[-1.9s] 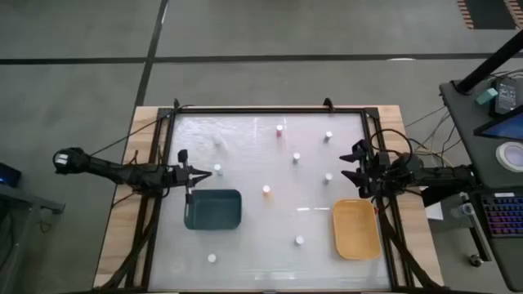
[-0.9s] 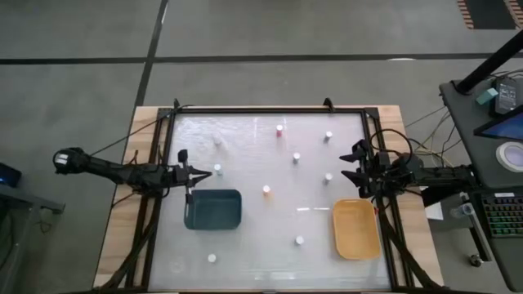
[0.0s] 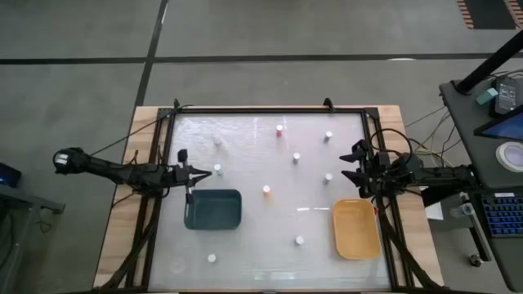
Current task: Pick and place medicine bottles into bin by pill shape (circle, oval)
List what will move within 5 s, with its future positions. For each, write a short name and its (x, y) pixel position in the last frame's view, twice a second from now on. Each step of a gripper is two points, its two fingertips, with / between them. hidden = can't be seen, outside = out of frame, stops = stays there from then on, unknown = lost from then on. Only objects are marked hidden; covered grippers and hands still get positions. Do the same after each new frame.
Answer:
robot's left gripper: (213, 174)/(213, 174) (212, 168)/(212, 168) (211, 166)/(211, 166) (207, 160)/(207, 160) (210, 157)/(210, 157) (224, 165)/(224, 165) (219, 164)/(219, 164) (220, 169)/(221, 169) (216, 162)/(217, 170) stops
robot's right gripper: (337, 172)/(335, 160) (338, 171)/(334, 161) (338, 171)/(334, 161) (338, 171)/(334, 161) (339, 155)/(339, 145) stops

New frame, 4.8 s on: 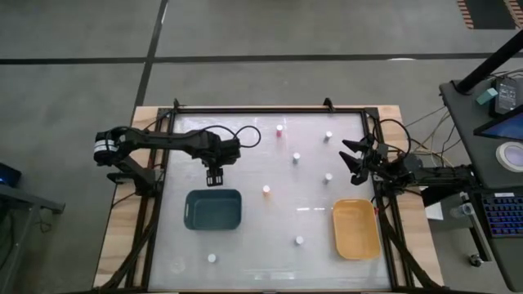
robot's left gripper: (217, 161)/(217, 170) (217, 163)/(217, 172) (217, 164)/(218, 170) (219, 159)/(220, 164) (229, 158)/(229, 163) (213, 185)/(215, 191) (199, 200)/(201, 206) (204, 202)/(206, 207) (203, 200)/(205, 205) (202, 199)/(204, 207) (200, 197)/(201, 206)

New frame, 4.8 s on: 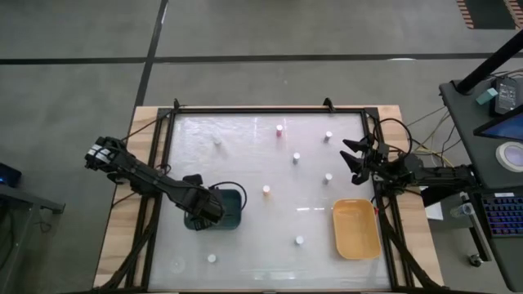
robot's left gripper: (201, 199)/(203, 207) (212, 194)/(213, 203) (246, 188)/(246, 198) (225, 151)/(229, 160) (218, 147)/(223, 156) stops
robot's right gripper: (336, 153)/(339, 143) (338, 151)/(340, 142) (339, 150)/(340, 142) (348, 143)/(347, 136) (345, 138)/(346, 132) (327, 136)/(331, 130) (304, 138)/(311, 131) (296, 141)/(306, 136) (291, 145)/(303, 140) (289, 152)/(302, 146) (290, 156)/(301, 150)

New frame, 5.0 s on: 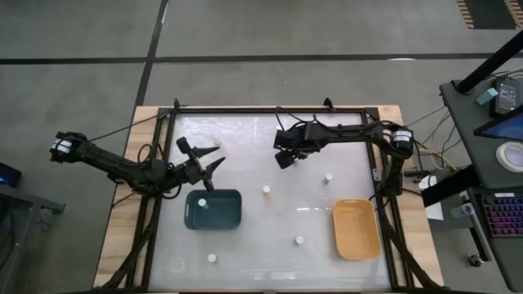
robot's right gripper: (290, 156)/(301, 150) (290, 158)/(301, 152) (292, 157)/(299, 154) (293, 157)/(298, 155) (295, 155)/(300, 153) (297, 170)/(301, 167) (309, 196)/(314, 193) (338, 211)/(342, 207) (347, 215)/(352, 211) (352, 220)/(357, 217) (352, 219)/(357, 215)

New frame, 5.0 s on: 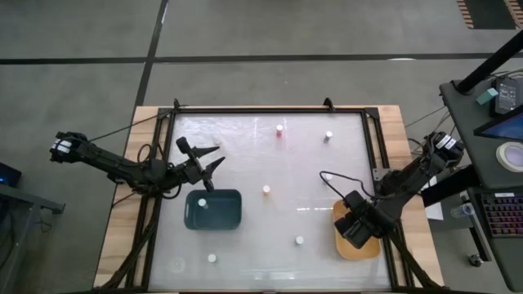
robot's left gripper: (220, 148)/(225, 156) (220, 148)/(225, 156) (220, 148)/(225, 157) (220, 148)/(225, 157) (220, 148)/(225, 157) (220, 145)/(225, 154) (221, 142)/(226, 150) (220, 140)/(225, 146) (223, 140)/(224, 141) (209, 139)/(210, 139) (211, 136)/(212, 136)
robot's right gripper: (352, 219)/(357, 215) (353, 217)/(357, 214) (352, 218)/(357, 214) (350, 220)/(359, 214) (341, 216)/(349, 210) (322, 194)/(328, 184) (314, 193)/(318, 183) (304, 193)/(305, 181) (301, 186)/(300, 175) stops

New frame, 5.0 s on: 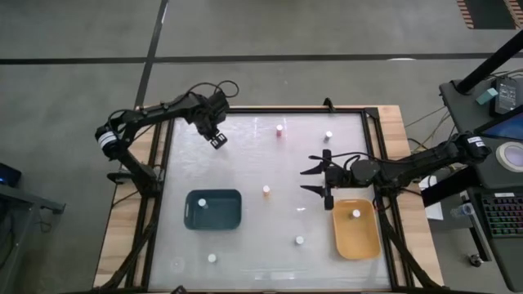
robot's left gripper: (211, 136)/(212, 136) (210, 131)/(218, 137) (211, 130)/(219, 137) (212, 132)/(218, 138) (213, 133)/(217, 136) (216, 133)/(219, 137) (218, 157)/(221, 163) (223, 192)/(226, 198) (222, 207)/(223, 214) (219, 205)/(219, 211) (225, 199)/(226, 206)

